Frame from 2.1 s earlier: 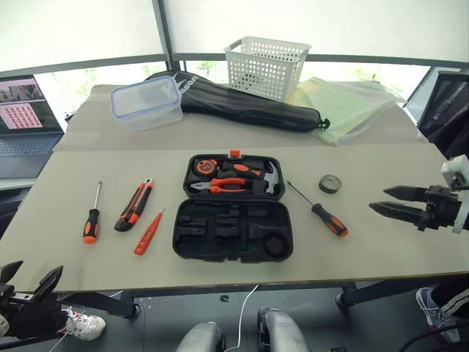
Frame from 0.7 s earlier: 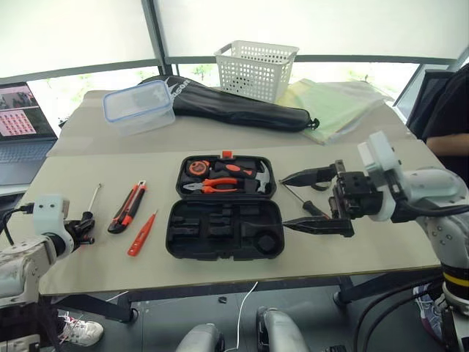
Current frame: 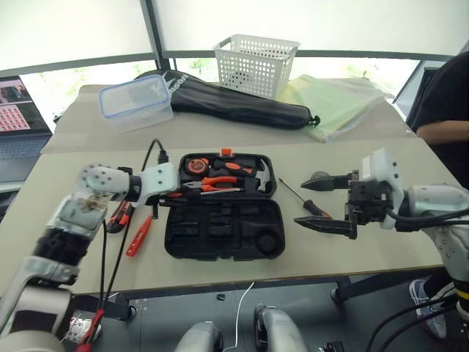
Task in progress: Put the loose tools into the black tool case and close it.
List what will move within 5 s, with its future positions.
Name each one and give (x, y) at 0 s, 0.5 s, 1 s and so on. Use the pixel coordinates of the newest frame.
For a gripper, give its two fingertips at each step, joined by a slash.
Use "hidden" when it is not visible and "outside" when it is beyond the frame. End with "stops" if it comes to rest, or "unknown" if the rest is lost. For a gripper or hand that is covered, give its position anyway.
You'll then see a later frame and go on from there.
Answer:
orange and black flathead screwdriver: (196, 194) (211, 196) (216, 203) (214, 207) (215, 207) (217, 208) (214, 208) (212, 209) stops
orange and black Phillips screwdriver: (314, 210) (319, 210) (321, 211) (321, 211) (321, 211) (322, 212) (319, 211) (318, 210) (322, 194) (294, 193) (251, 207)
orange and black utility knife: (126, 208) (131, 205) (133, 204) (133, 204) (133, 204) (135, 203) (132, 204) (131, 206) (126, 209) stops
left gripper: (199, 190)/(198, 197) (214, 194)/(212, 200) (219, 200)/(217, 206) (219, 201)/(218, 207) (221, 201)/(219, 208) (222, 202)/(221, 209) (210, 183)/(211, 207) (207, 186)/(211, 220) (199, 193)/(202, 228) (187, 203)/(191, 239) (180, 206)/(184, 244)
right gripper: (300, 186)/(294, 219) (306, 192)/(297, 224) (305, 197)/(296, 229) (304, 196)/(295, 229) (303, 195)/(294, 228) (303, 194)/(293, 225) (327, 201)/(310, 223) (333, 213)/(316, 224) (331, 198)/(323, 204) (302, 194)/(298, 203) (259, 199)/(258, 213)

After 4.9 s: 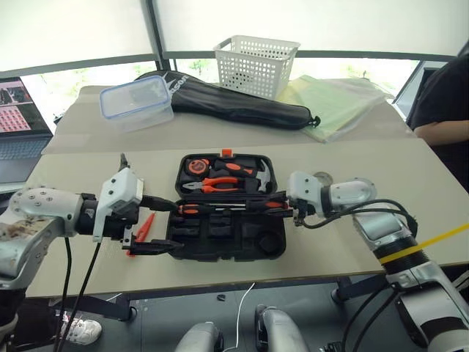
orange and black Phillips screwdriver: (254, 206) (245, 210) (244, 215) (243, 215) (240, 217) (238, 218) (240, 218) (246, 218) stops
orange voltage tester pen: (141, 235) (139, 236) (140, 236) (140, 236) (138, 237) (138, 238) (140, 236) (147, 231) (142, 235) (140, 231) (158, 219)
left gripper: (180, 208)/(184, 246) (179, 202)/(184, 239) (182, 200)/(186, 237) (184, 201)/(188, 237) (184, 197)/(190, 234) (183, 197)/(189, 234) (155, 212)/(166, 242) (95, 234)/(121, 253) (120, 232)/(147, 246) (138, 229)/(147, 235) (158, 216)/(160, 222)
right gripper: (261, 199)/(259, 212) (253, 200)/(251, 216) (249, 193)/(245, 221) (241, 206)/(239, 216) (237, 209)/(236, 215) (236, 210)/(234, 215) (237, 201)/(237, 216) (252, 188)/(251, 221) (252, 190)/(250, 229) (259, 198)/(258, 236) (269, 202)/(266, 240)

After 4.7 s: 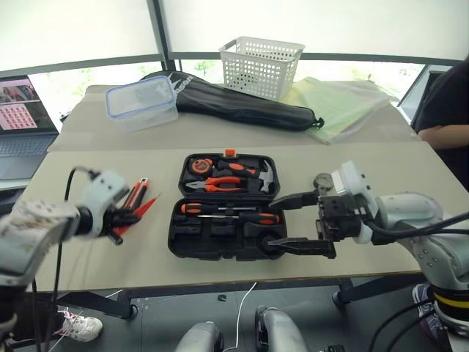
orange voltage tester pen: (134, 216) (173, 220) (205, 223) (205, 223) (205, 222) (206, 222) (206, 224) (204, 225) (201, 225) stops
left gripper: (136, 214)/(140, 219) (172, 217)/(173, 224) (202, 219)/(200, 227) (203, 218)/(199, 229) (202, 208)/(195, 230) (207, 207)/(205, 217) (209, 217)/(208, 221) (200, 218)/(200, 222) (170, 217)/(173, 224) (106, 224)/(119, 235) (112, 218)/(124, 228)
right gripper: (268, 205)/(267, 243) (270, 200)/(266, 237) (271, 196)/(265, 232) (270, 194)/(264, 229) (270, 194)/(262, 229) (269, 197)/(262, 231) (267, 197)/(260, 230) (266, 193)/(258, 224) (261, 187)/(255, 219) (254, 184)/(251, 217) (252, 188)/(249, 223)

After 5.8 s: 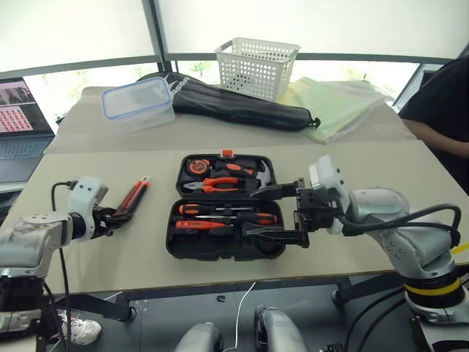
orange and black utility knife: (129, 203) (202, 224) (210, 243) stops
black tape roll: (321, 181) (321, 181) (325, 182) (325, 182) (324, 182) (325, 183) (325, 183) (325, 183) (323, 181) (321, 182) (290, 204)
left gripper: (123, 210)/(131, 217) (183, 216)/(176, 239) (191, 233)/(185, 252) (198, 232)/(191, 258) (200, 234)/(195, 247) (199, 241)/(196, 247) (197, 238)/(194, 244) (198, 187)/(199, 216) (212, 181)/(214, 219) (214, 182)/(218, 220) (212, 198)/(214, 237)
right gripper: (250, 194)/(246, 232) (267, 207)/(263, 243) (271, 210)/(264, 244) (272, 208)/(264, 241) (271, 208)/(263, 242) (270, 208)/(262, 242) (270, 208)/(262, 242) (334, 199)/(319, 222) (327, 179)/(308, 196) (318, 179)/(308, 187) (286, 205)/(281, 213)

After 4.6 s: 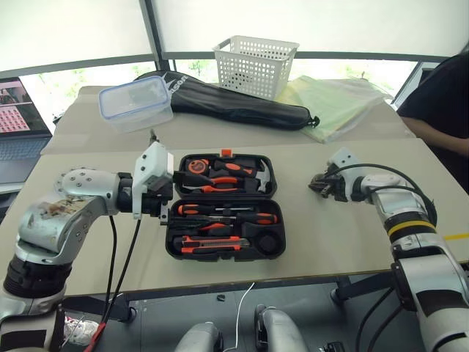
black tool case: (226, 208) (226, 208) (226, 208) (226, 208) (226, 208) (230, 215) (243, 242) (247, 236) (248, 234) stops
orange and black flathead screwdriver: (210, 209) (210, 209) (210, 209) (210, 209) (209, 210) (213, 216) (225, 242) (228, 238) (229, 235) stops
orange and black Phillips screwdriver: (242, 218) (243, 218) (243, 218) (243, 218) (242, 218) (246, 226) (261, 255) (263, 245) stops
orange voltage tester pen: (201, 225) (202, 225) (202, 225) (202, 225) (201, 225) (204, 232) (213, 261) (221, 259) (222, 255) stops
orange and black utility knife: (211, 244) (212, 244) (212, 244) (212, 244) (211, 245) (214, 253) (224, 286) (234, 281) (235, 277) stops
black tape roll: (320, 182) (283, 209) (269, 239) (269, 241) (269, 242) (273, 251) (290, 287) (298, 270) stops
left gripper: (215, 183)/(218, 221) (212, 202)/(213, 241) (215, 210)/(217, 250) (215, 210)/(217, 250) (163, 200)/(169, 220) (174, 215)/(172, 221) (185, 232)/(183, 237) (191, 225)/(188, 229) (187, 215)/(185, 218) (174, 249)/(174, 252) (190, 236)/(188, 239)
right gripper: (317, 180)/(309, 186) (278, 211)/(274, 219) (266, 241)/(260, 252) (262, 234)/(263, 270) (294, 194)/(288, 209) (291, 208)/(289, 211) (292, 229)/(291, 233) (291, 214)/(290, 218) (301, 210)/(300, 213) (315, 235)/(314, 237) (288, 232)/(287, 235)

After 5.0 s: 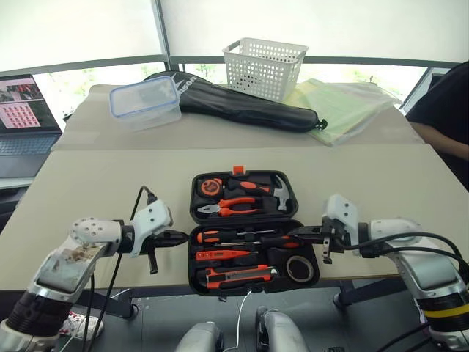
black tool case: (250, 233) (248, 233) (243, 227) (242, 222) (240, 222) (242, 207) (245, 192) (247, 204) (249, 215) (256, 215) (264, 214)
orange and black flathead screwdriver: (232, 235) (229, 235) (225, 229) (223, 224) (222, 223) (225, 213) (229, 200) (229, 199) hidden hidden hidden
orange and black Phillips screwdriver: (266, 243) (264, 242) (259, 236) (257, 231) (256, 230) (257, 218) (261, 205) (261, 206) hidden hidden hidden
orange voltage tester pen: (224, 254) (222, 255) (217, 248) (216, 243) (216, 242) (219, 231) (223, 216) (221, 210) hidden hidden hidden
orange and black utility knife: (237, 276) (235, 276) (230, 268) (229, 262) (228, 262) (232, 248) (236, 232) (230, 226) hidden hidden hidden
black tape roll: (300, 268) (298, 268) (292, 261) (290, 255) (288, 253) (289, 239) (291, 224) (288, 223) hidden hidden hidden
left gripper: (190, 236)/(188, 239) (182, 244)/(181, 247) (173, 234)/(174, 241) (172, 210)/(179, 219) (190, 189)/(194, 193) (189, 173)/(190, 179) (189, 163)/(191, 168) (178, 180)/(186, 188) (165, 176)/(177, 186) (193, 178)/(196, 184) (221, 190)/(221, 193)
right gripper: (288, 232)/(287, 235) (320, 236)/(320, 239) (309, 228)/(307, 234) (304, 199)/(297, 208) (285, 182)/(280, 188) (283, 173)/(282, 178) (292, 165)/(290, 170) (311, 188)/(303, 195) (310, 239)/(304, 246) (300, 251)/(299, 254) (306, 234)/(306, 237)

